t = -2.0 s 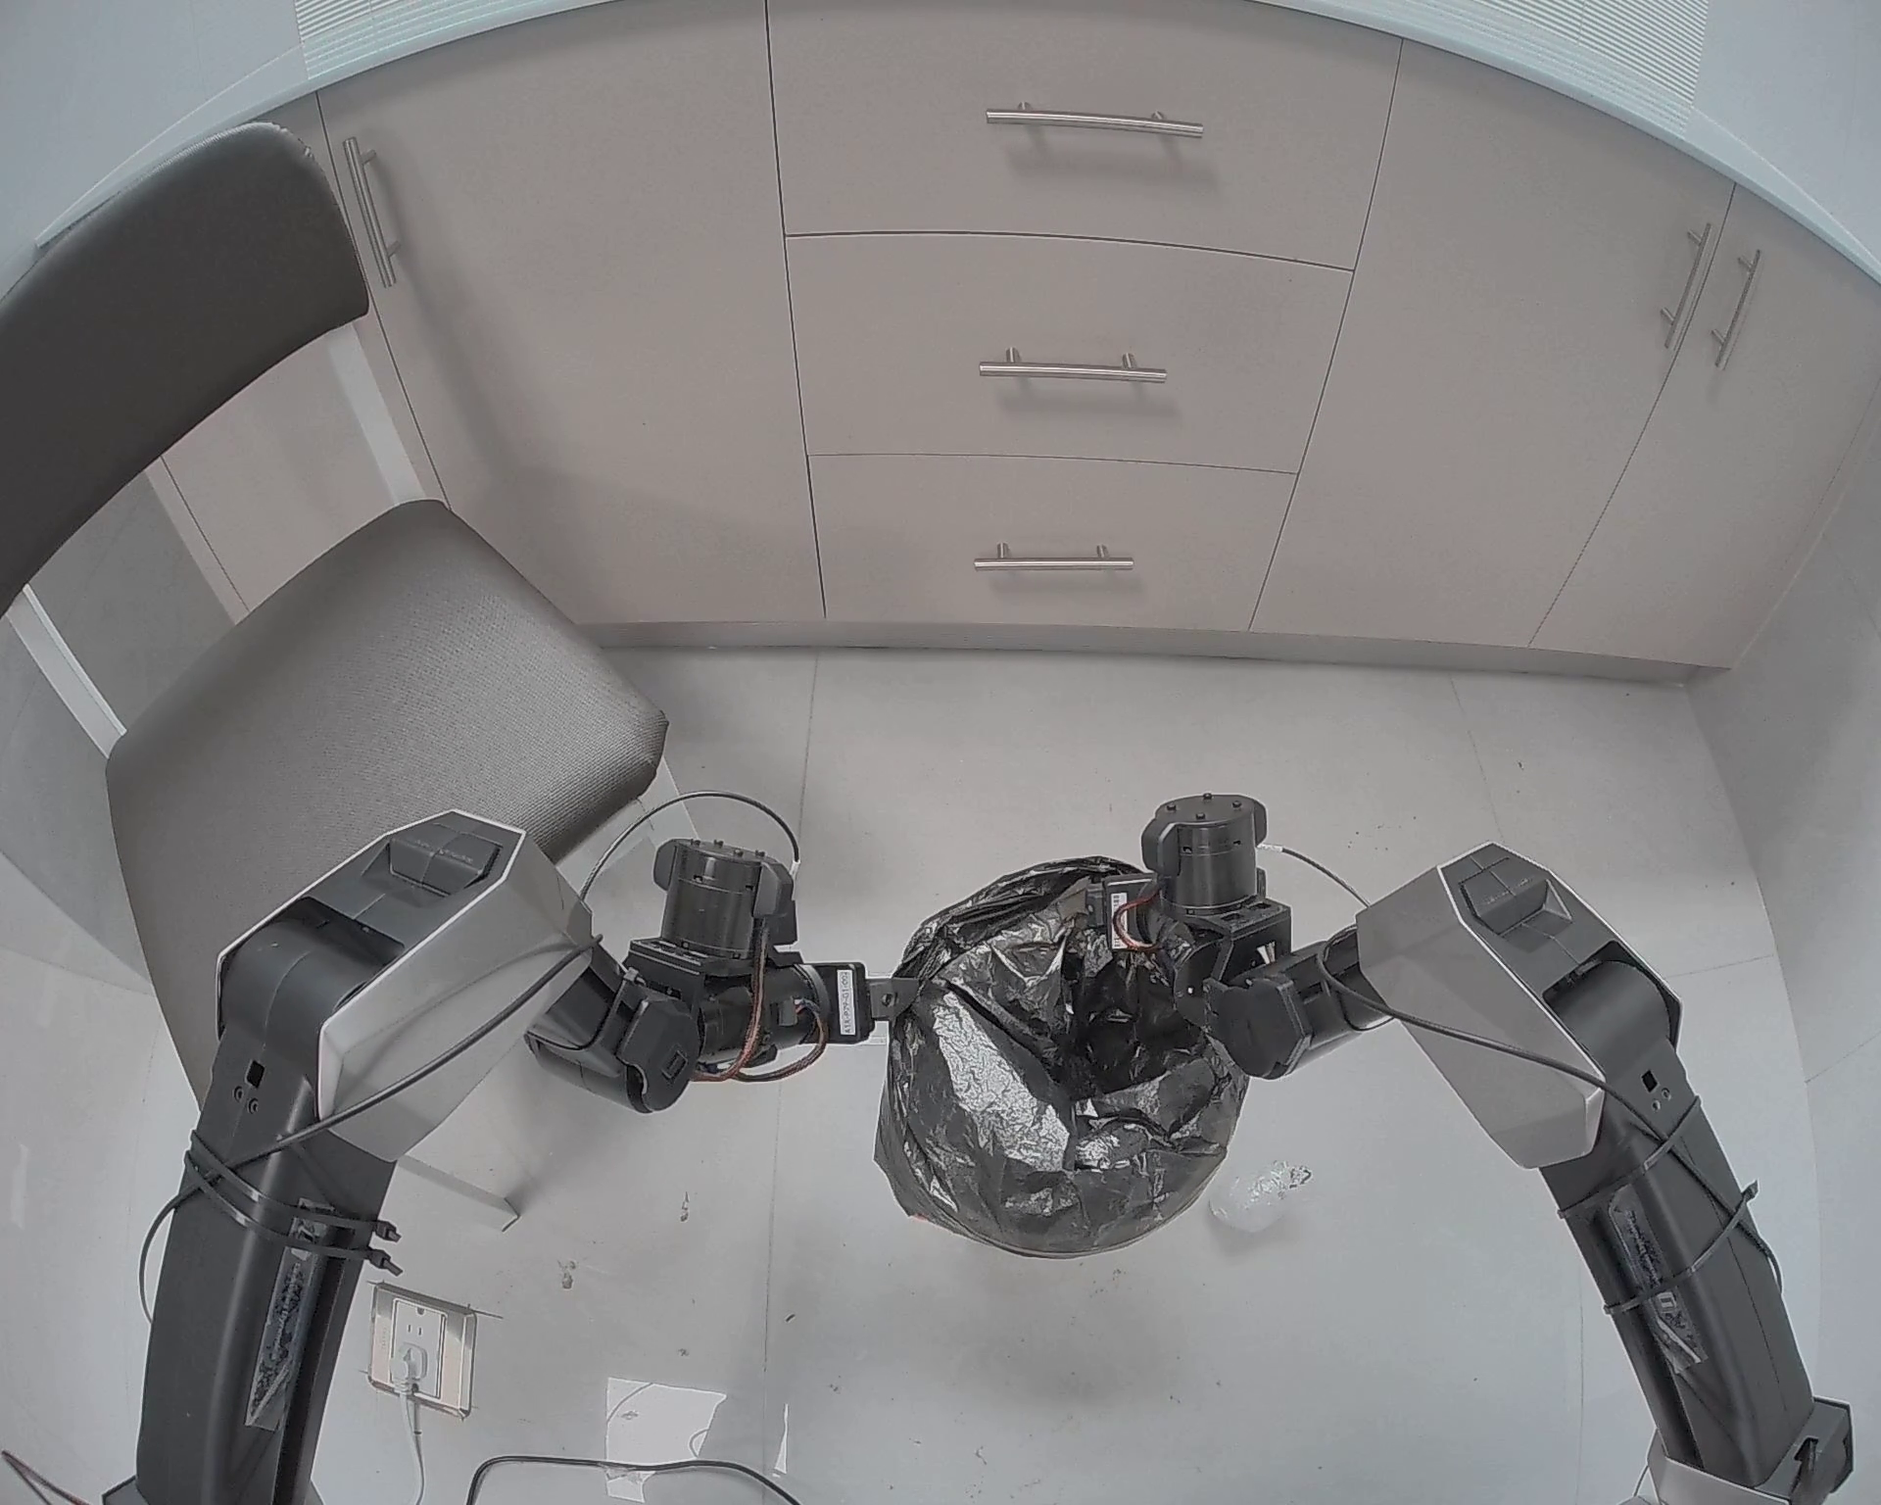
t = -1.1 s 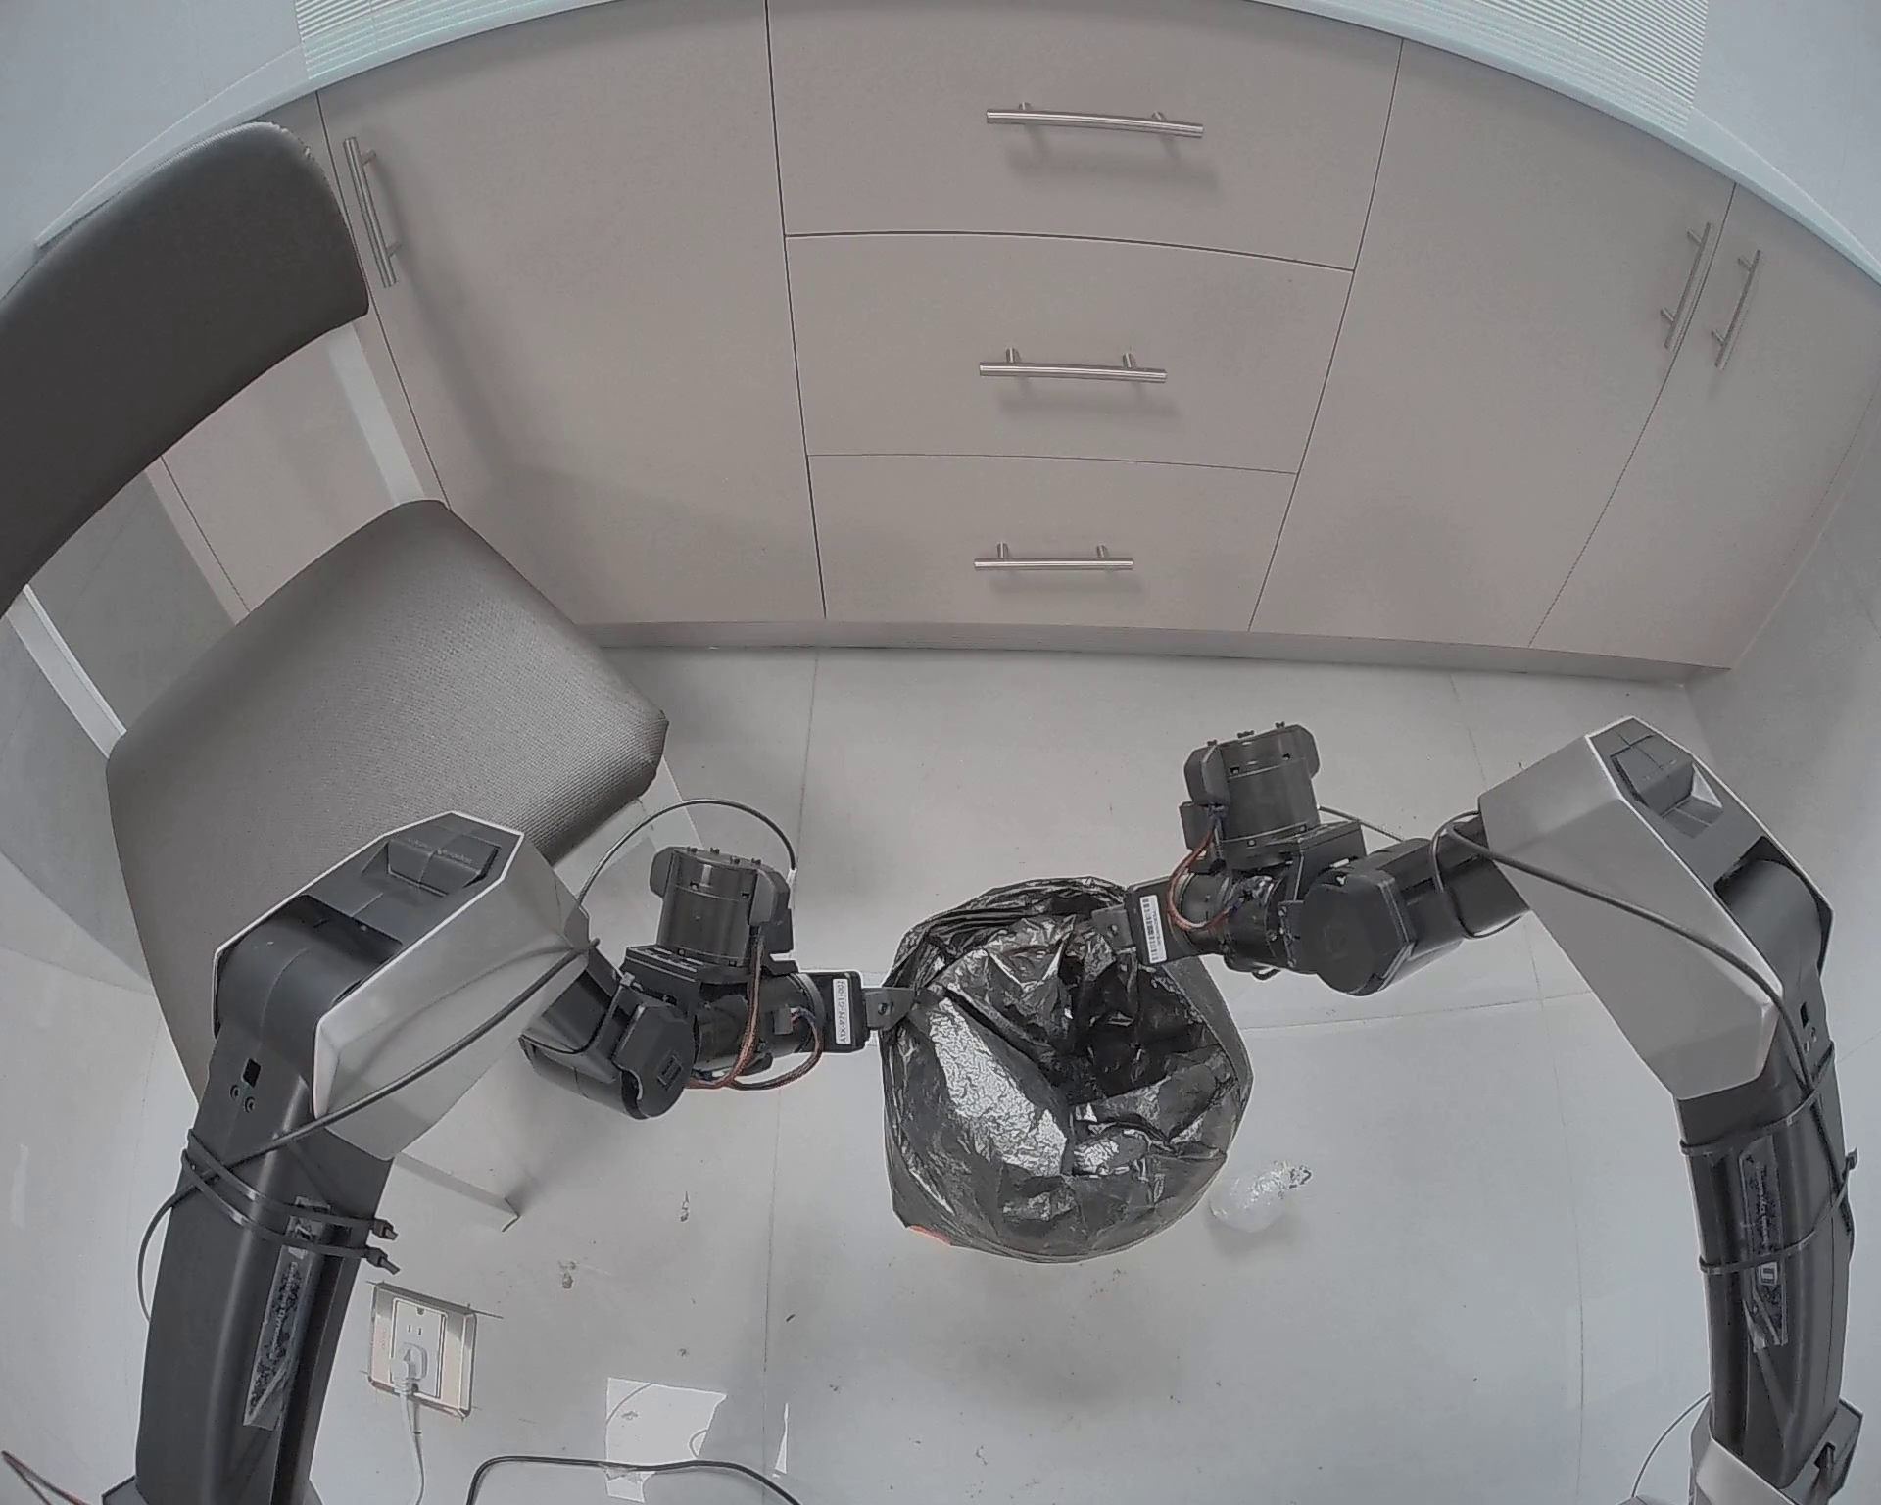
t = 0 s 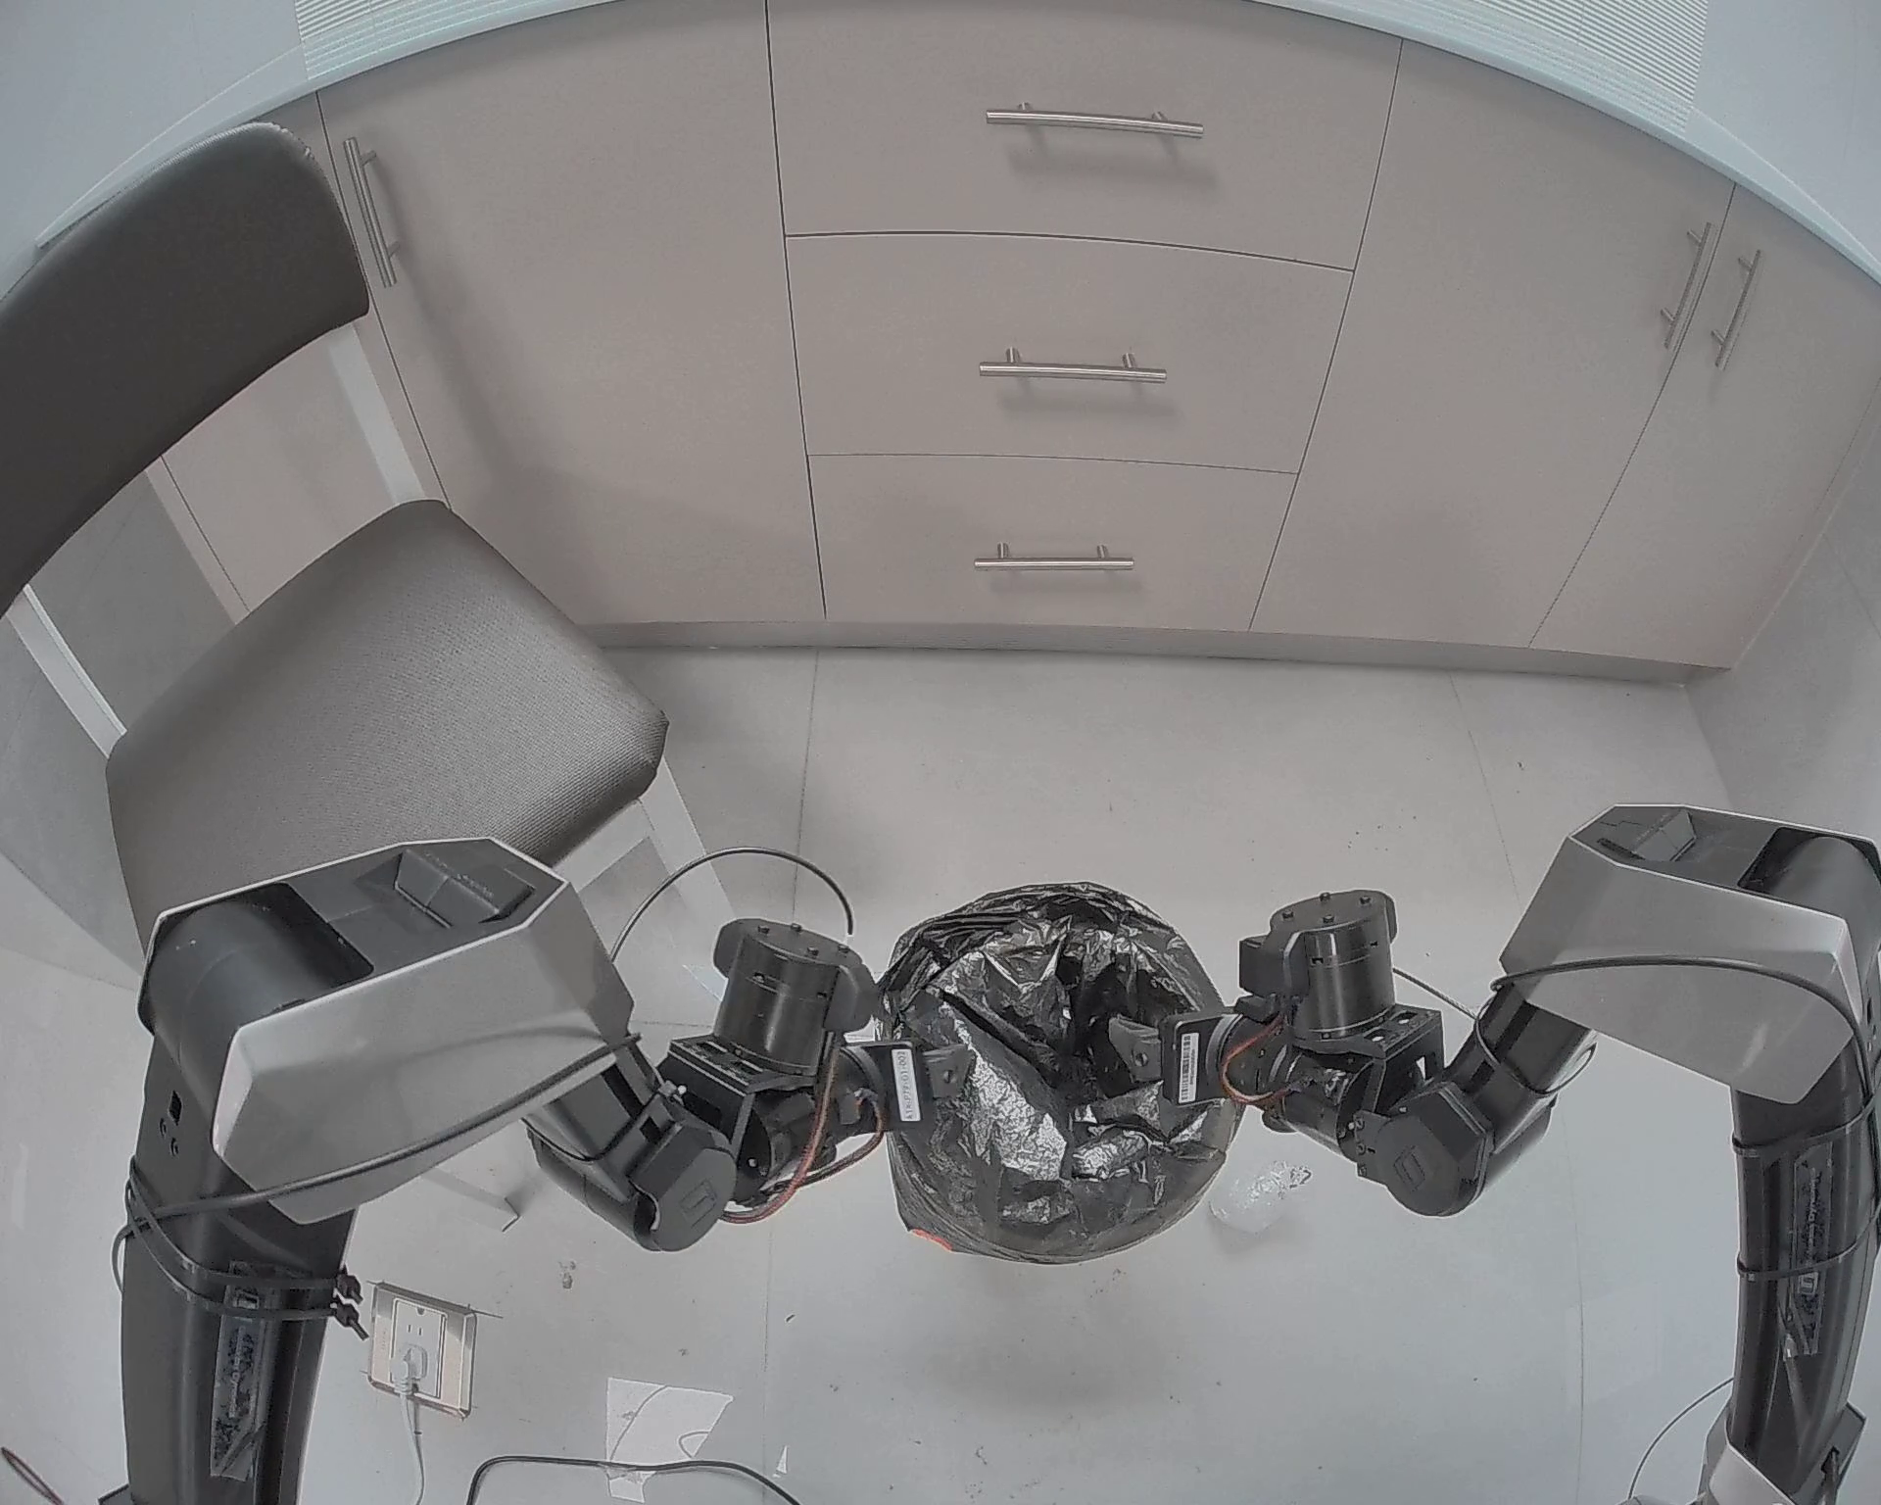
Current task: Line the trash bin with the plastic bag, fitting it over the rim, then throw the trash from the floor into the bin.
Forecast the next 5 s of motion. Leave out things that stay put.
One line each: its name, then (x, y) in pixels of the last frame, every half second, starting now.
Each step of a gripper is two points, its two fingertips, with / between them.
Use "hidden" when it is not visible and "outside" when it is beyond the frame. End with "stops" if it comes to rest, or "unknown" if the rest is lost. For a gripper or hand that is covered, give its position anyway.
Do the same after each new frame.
robot's left gripper: (823, 1061)/(959, 1052) (871, 1087)/(1010, 1077) (848, 1122)/(983, 1128) (830, 1141)/(967, 1153) (829, 1144)/(965, 1159) (834, 1156)/(977, 1155) (858, 1147)/(1003, 1137) (854, 1142)/(997, 1130) (844, 1116)/(986, 1098) (851, 1060)/(990, 1061) (873, 1008)/(1007, 1023)
robot's right gripper: (1125, 1024)/(1252, 1003) (1134, 1028)/(1260, 1009) (1130, 1034)/(1255, 1015) (1128, 1038)/(1253, 1019) (1128, 1043)/(1252, 1023) (1143, 1068)/(1263, 1045) (1172, 1120)/(1288, 1093) (1166, 1094)/(1283, 1068) (1141, 1065)/(1261, 1042) (1146, 1055)/(1265, 1036) (1150, 1034)/(1269, 1021)

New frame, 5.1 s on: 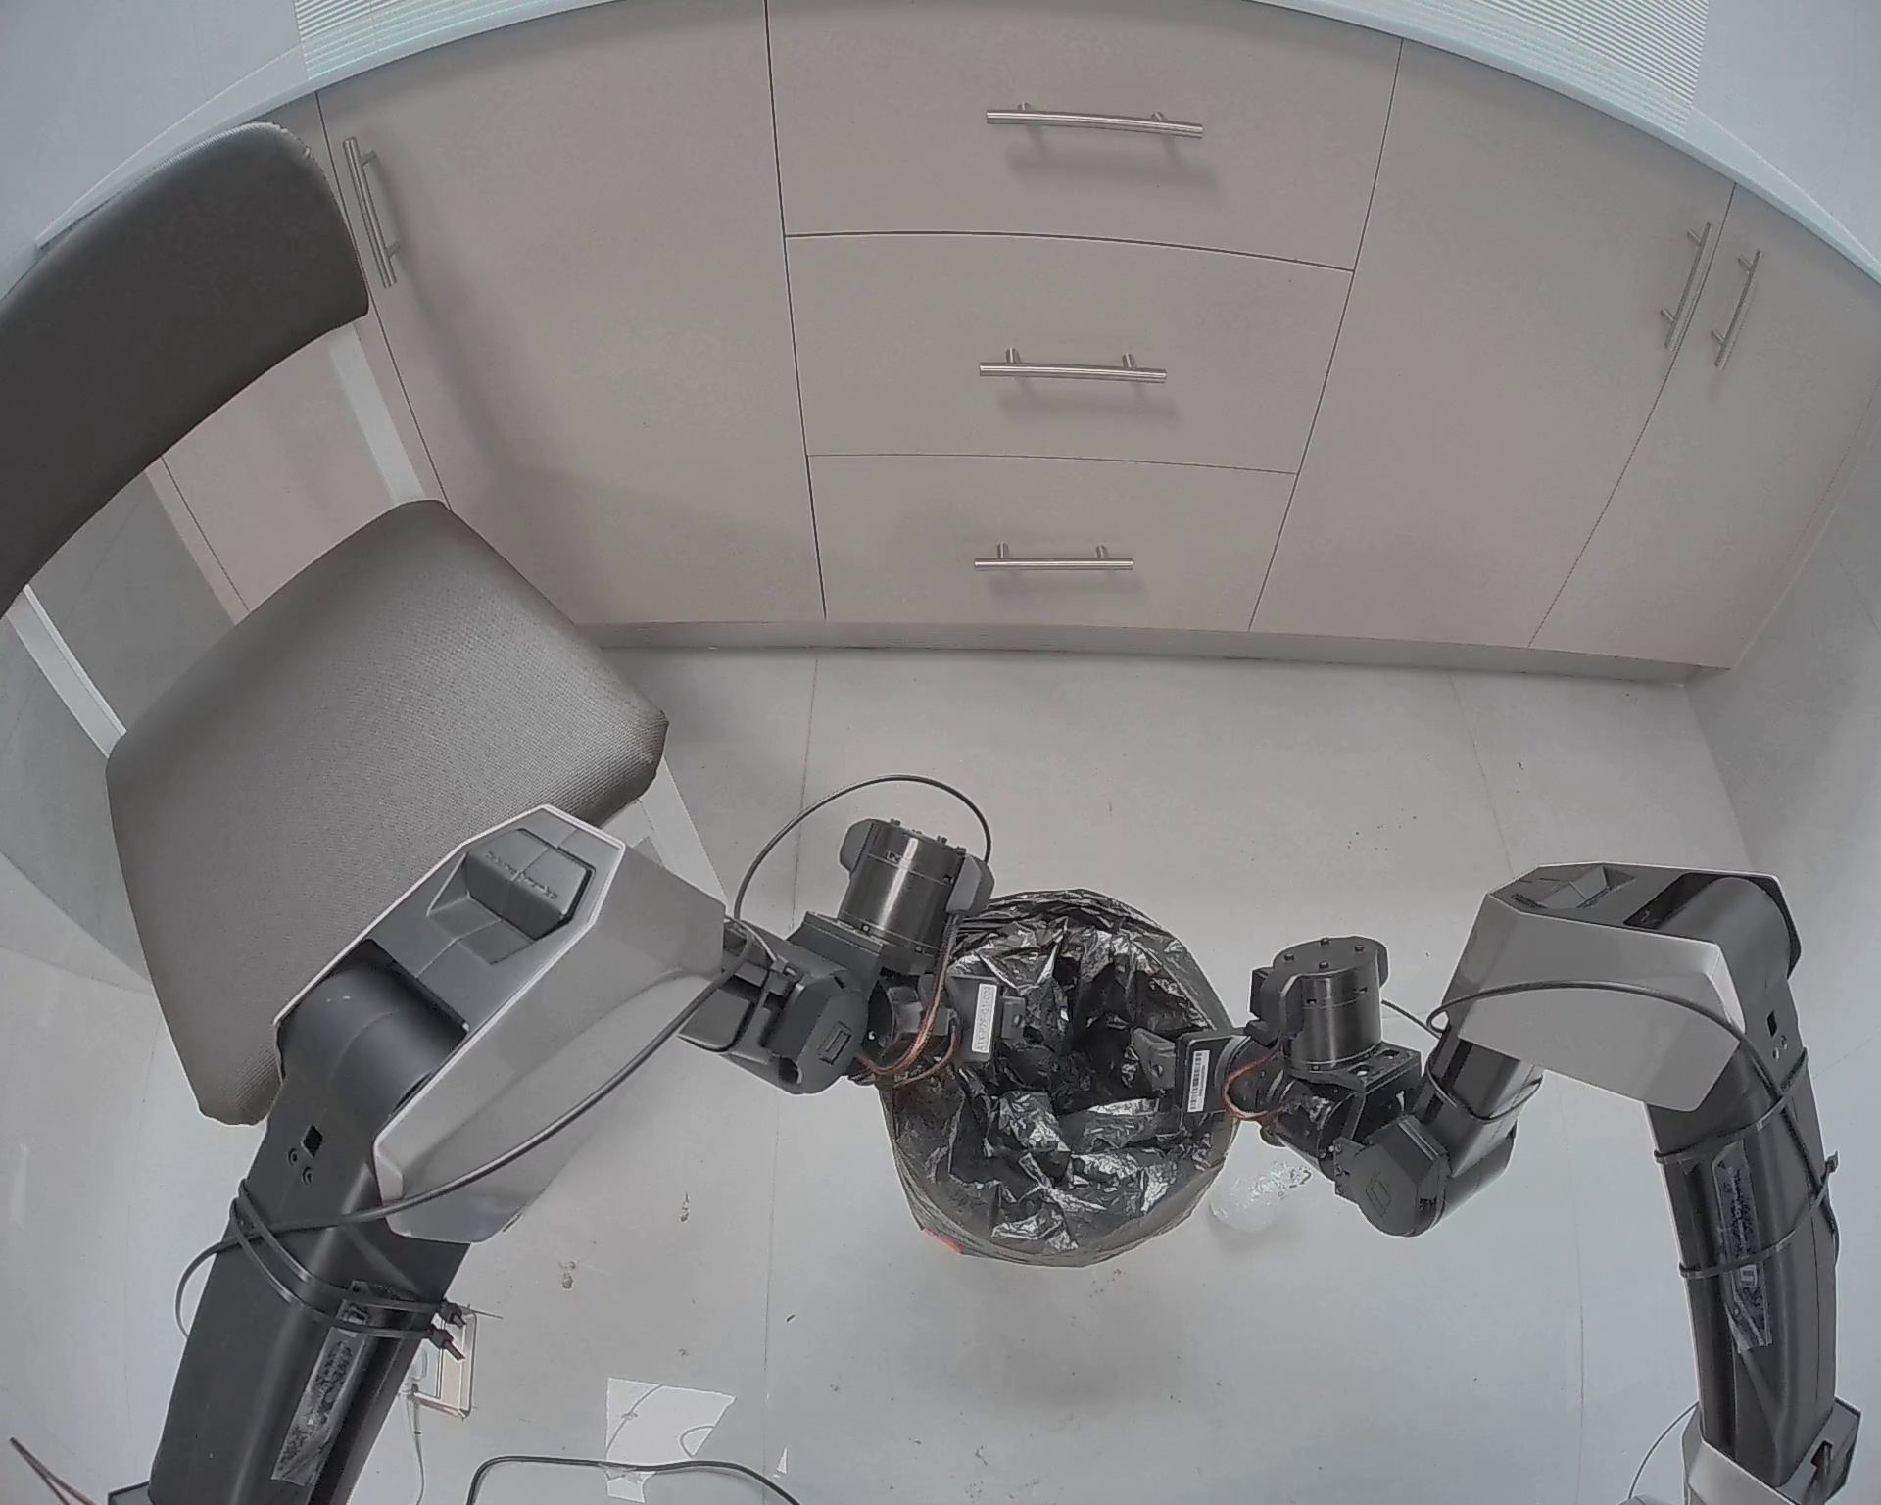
black plastic bag: (1058, 1079) (1035, 1076) (1011, 1073) (1029, 1077) (1047, 1082) (1058, 1085) stops
round orange trash bin: (1058, 1094) (1036, 1091) (1014, 1088) (1032, 1091) (1050, 1094) (1061, 1096) stops
robot's left gripper: (881, 994)/(1014, 1010) (871, 992)/(997, 1011) (854, 1019)/(977, 1037) (884, 996)/(1013, 1008) (849, 987)/(991, 984) (710, 999)/(847, 976) (716, 996)/(845, 972) (756, 1026)/(887, 1008) (768, 1037)/(896, 1022) (767, 1037)/(893, 1031) (765, 1056)/(890, 1057)

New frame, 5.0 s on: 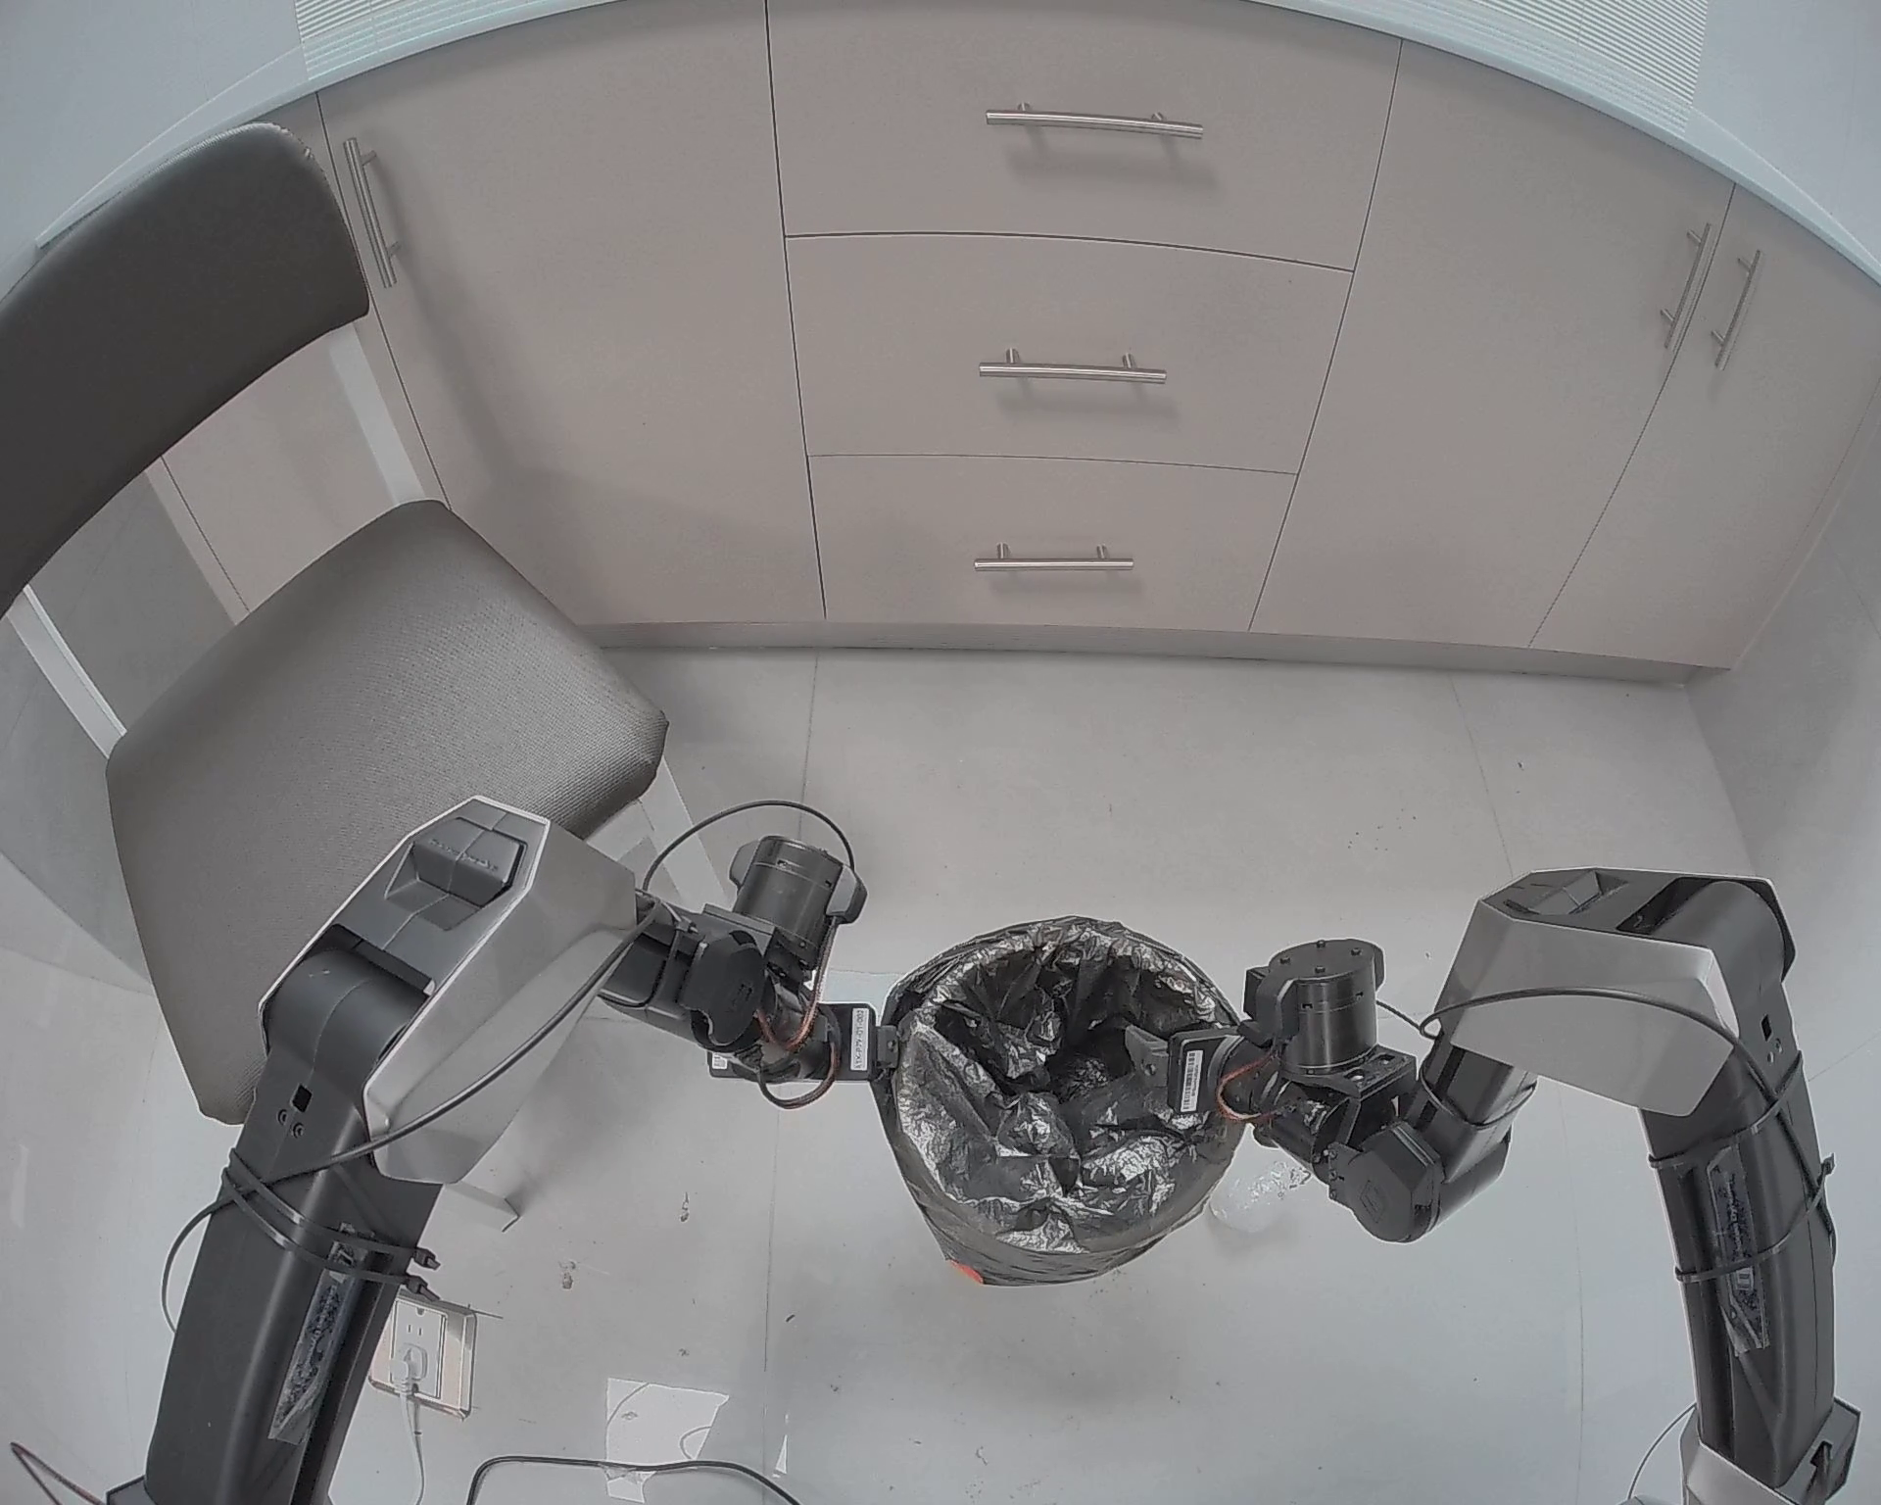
robot's left gripper: (765, 1056)/(890, 1057) (759, 1056)/(889, 1040) (692, 982)/(843, 933) (357, 889)/(518, 838) (56, 985)/(166, 939) outside/(96, 1217) (5, 1267)/(118, 1274) (57, 1264)/(183, 1312) (51, 1262)/(177, 1308) (82, 1270)/(214, 1334) (90, 1274)/(223, 1341)
robot's right gripper: (1141, 1031)/(1261, 1017) (1144, 1027)/(1264, 1014) (1152, 992)/(1273, 981) (1198, 890)/(1326, 892) (1248, 832)/(1379, 841) (1264, 829)/(1397, 836) (1263, 822)/(1397, 829) (1265, 778)/(1401, 781) (1221, 743)/(1353, 741) (1241, 769)/(1360, 766) (1244, 793)/(1354, 782)

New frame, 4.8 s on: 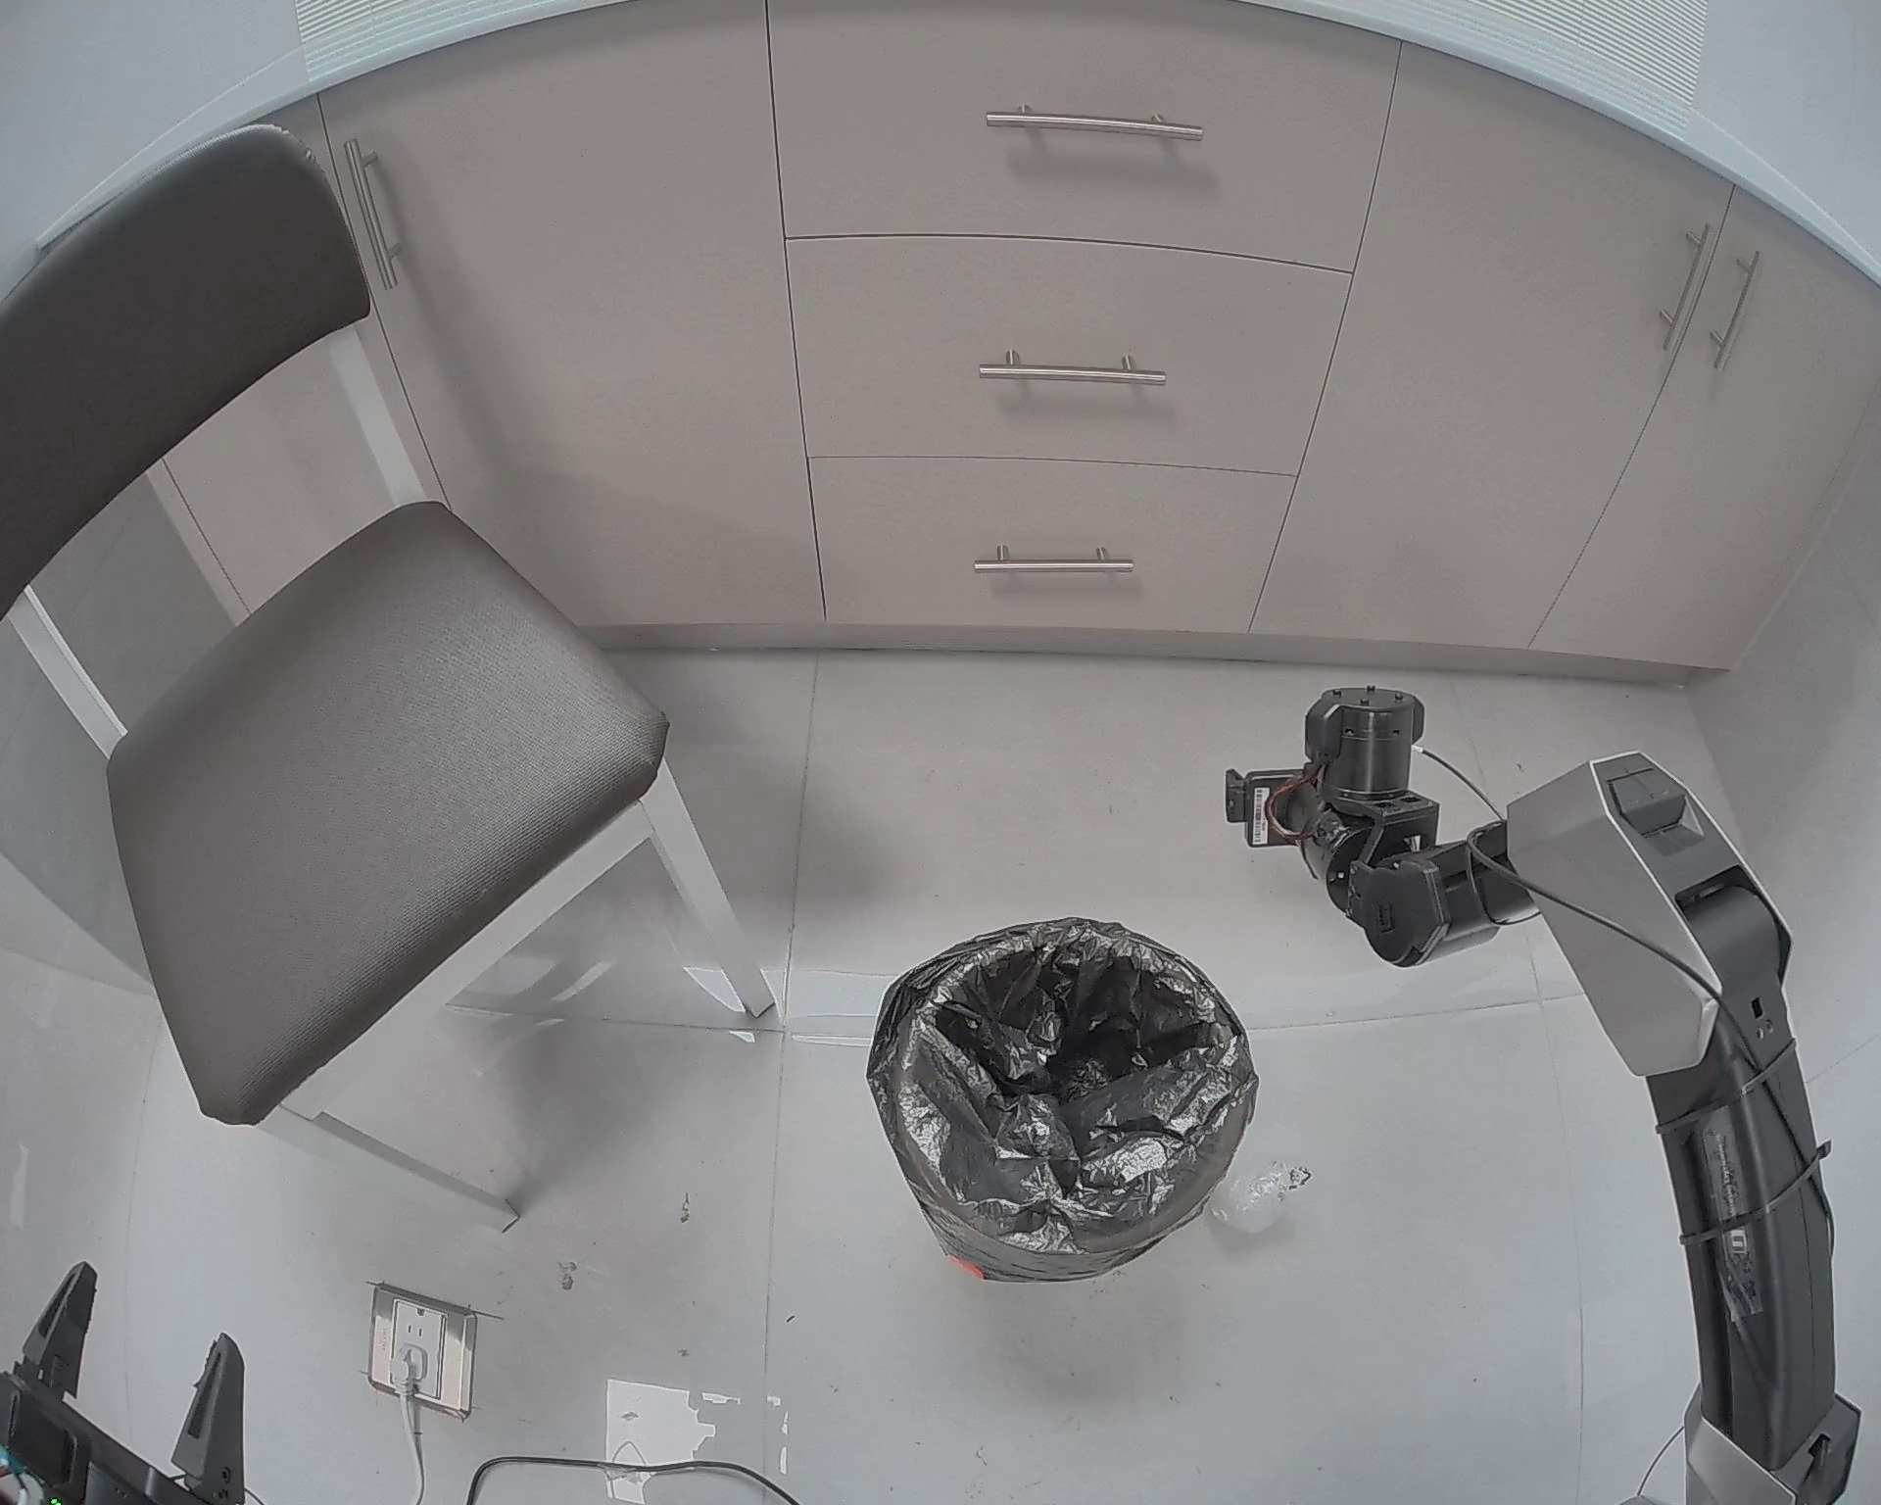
crumpled white plastic trash: (1258, 1199) (1258, 1199) (1258, 1199) (1255, 1208) (1252, 1211) (1252, 1211) (1255, 1211) (1289, 1238) (1321, 1186) (1354, 1080) (1324, 1009)
robot's right gripper: (1242, 777)/(1355, 770) (1256, 912)/(1357, 887) (1272, 1144)/(1364, 1101) (1244, 1168)/(1338, 1126) (1212, 1232)/(1311, 1200) (1211, 1234)/(1306, 1205) (1248, 1222)/(1269, 1215) (1296, 1295)/(1319, 1286) (1313, 1175)/(1338, 1170) (1349, 1061)/(1376, 1058) (1346, 973)/(1376, 970)

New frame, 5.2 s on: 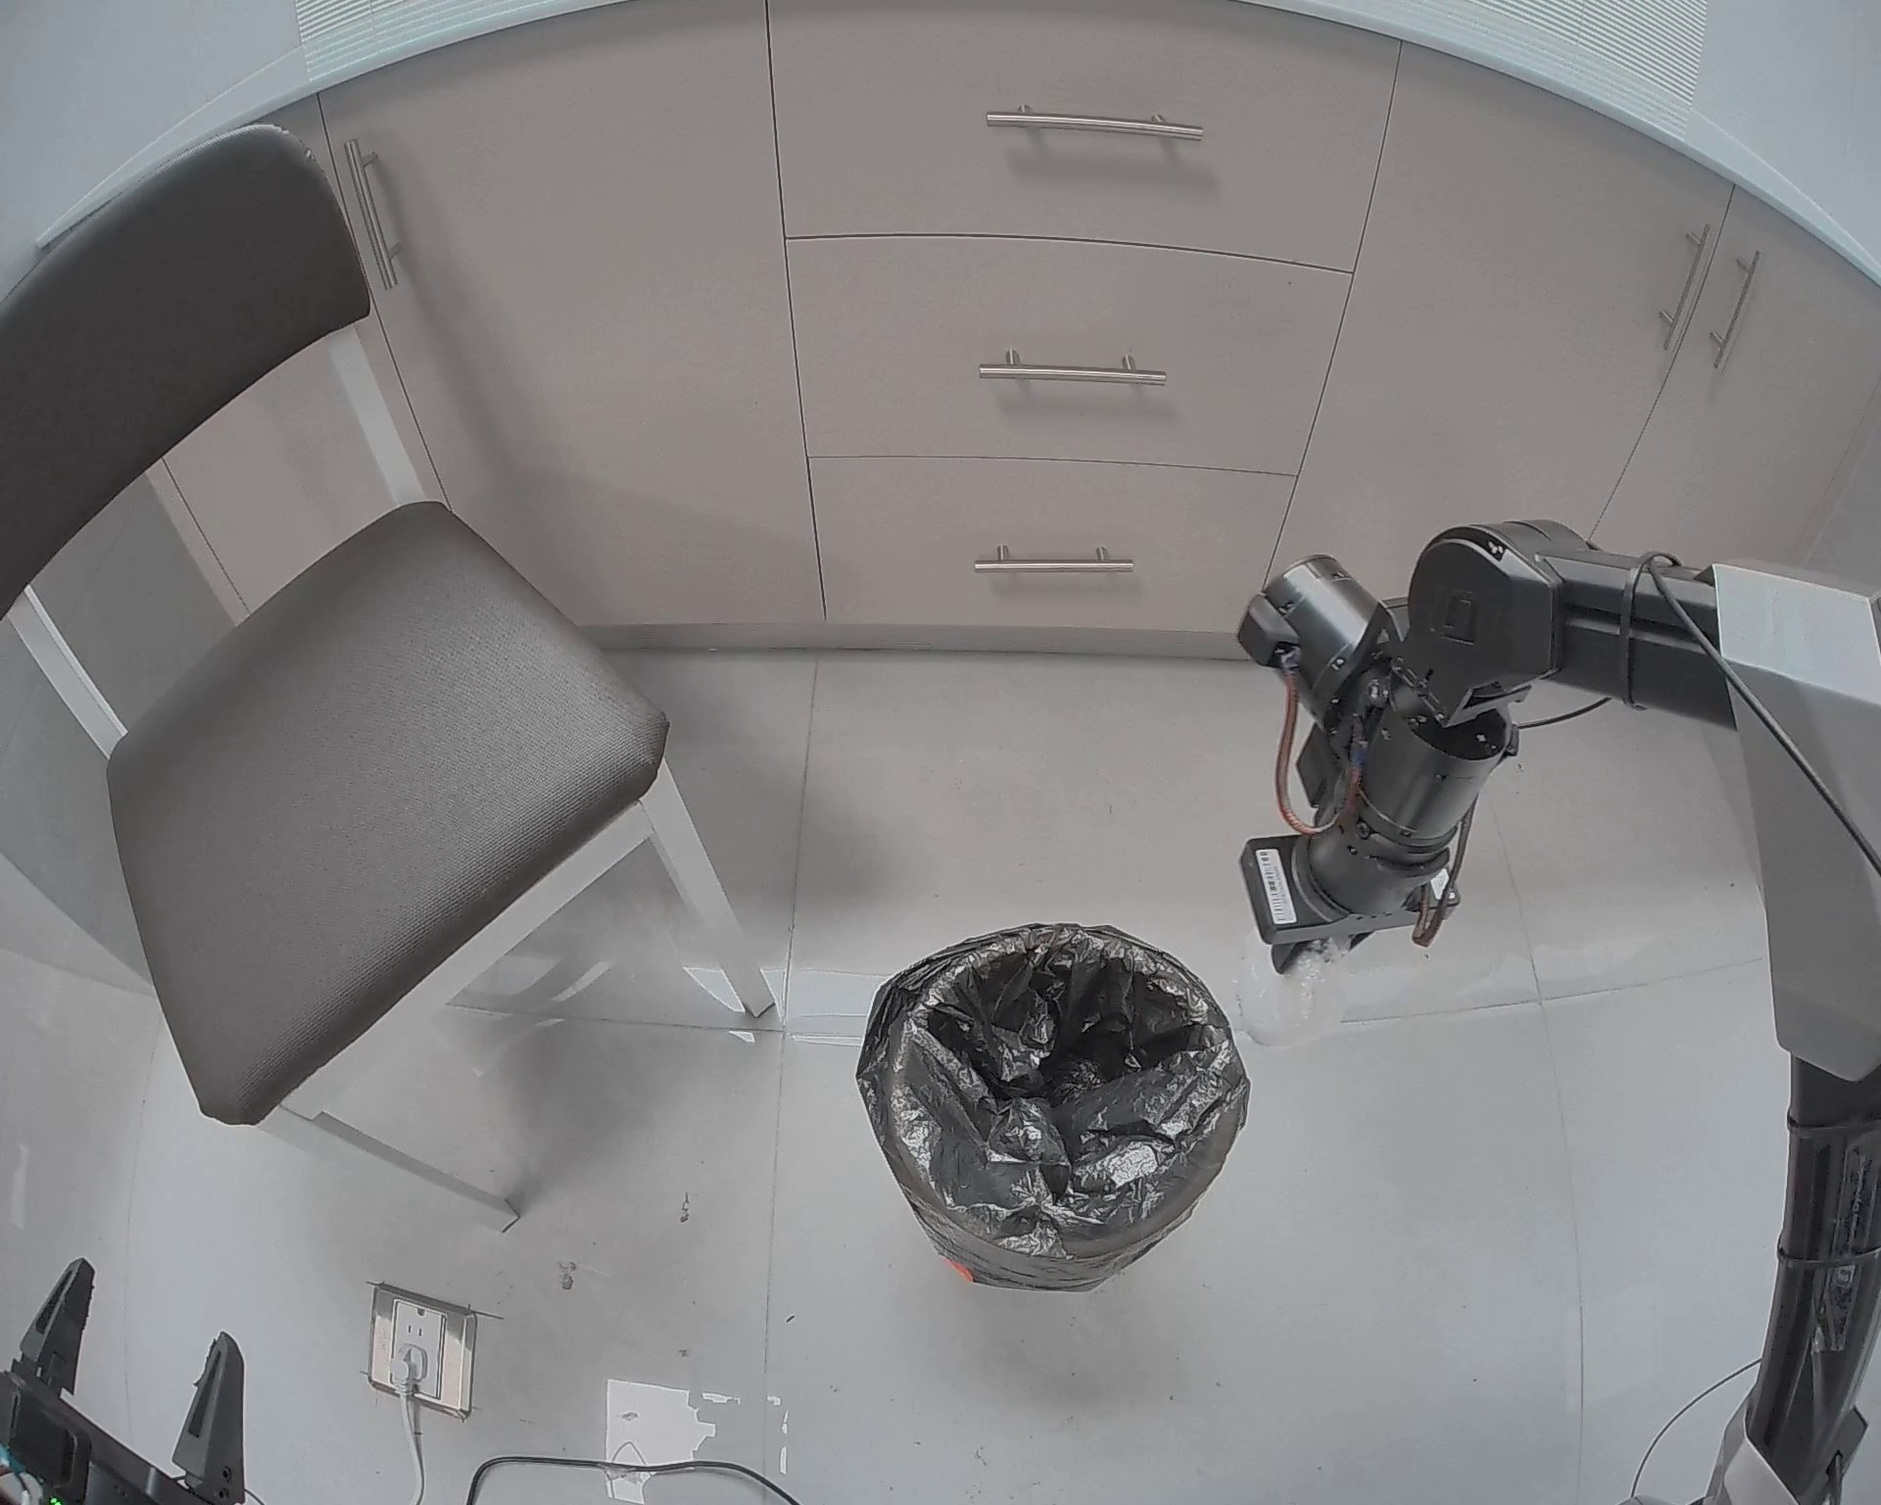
crumpled white plastic trash: (1296, 991) (1117, 1049) (1084, 1080) (1084, 1103) (1061, 1127) (1050, 1139) (1052, 1141) (1050, 1143) (1047, 1145) stops
robot's right gripper: (1290, 963)/(1322, 958) (1101, 1023)/(1136, 1011) (1035, 1067)/(1066, 1050) (1056, 1073)/(1086, 1058) (1057, 1085)/(1091, 1067) (1004, 1103)/(1141, 1035) (1004, 1090)/(1141, 1022) (999, 1085)/(1094, 1035) (1065, 1075)/(1070, 1072) (1052, 1105)/(1057, 1103) (1080, 1107)/(1086, 1104)

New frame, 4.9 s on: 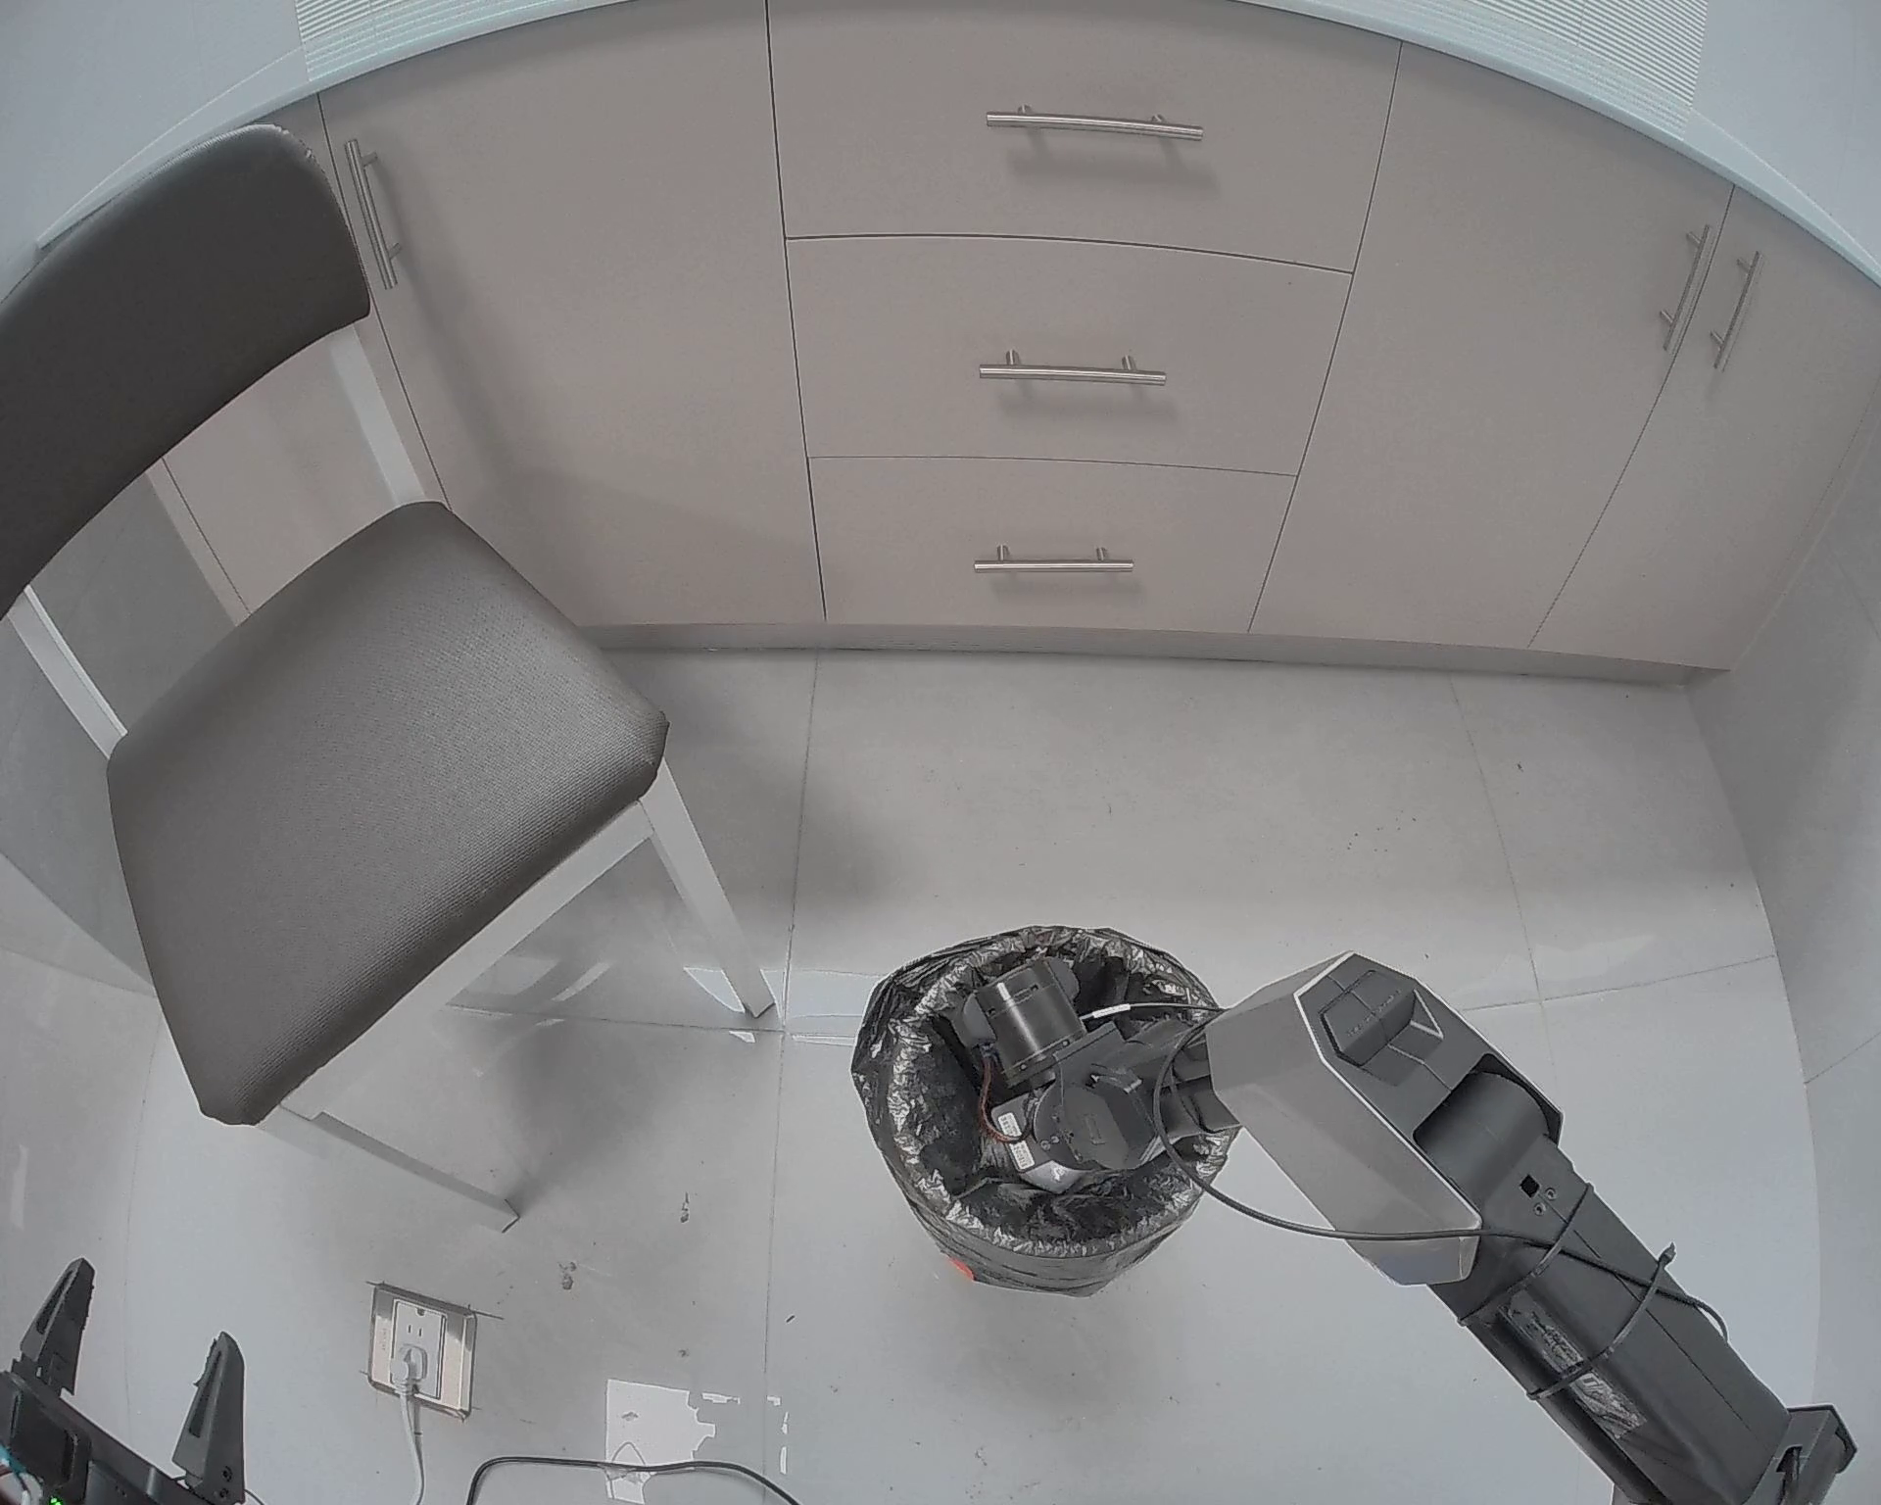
robot's right gripper: (1071, 1103)/(1075, 1101) (1091, 1131)/(1095, 1129) (1087, 1130)/(1091, 1128) (1072, 1051)/(1078, 1048) (1117, 932)/(1123, 929) (1341, 779)/(1347, 776) (1876, 715)/(1879, 709) outside stops

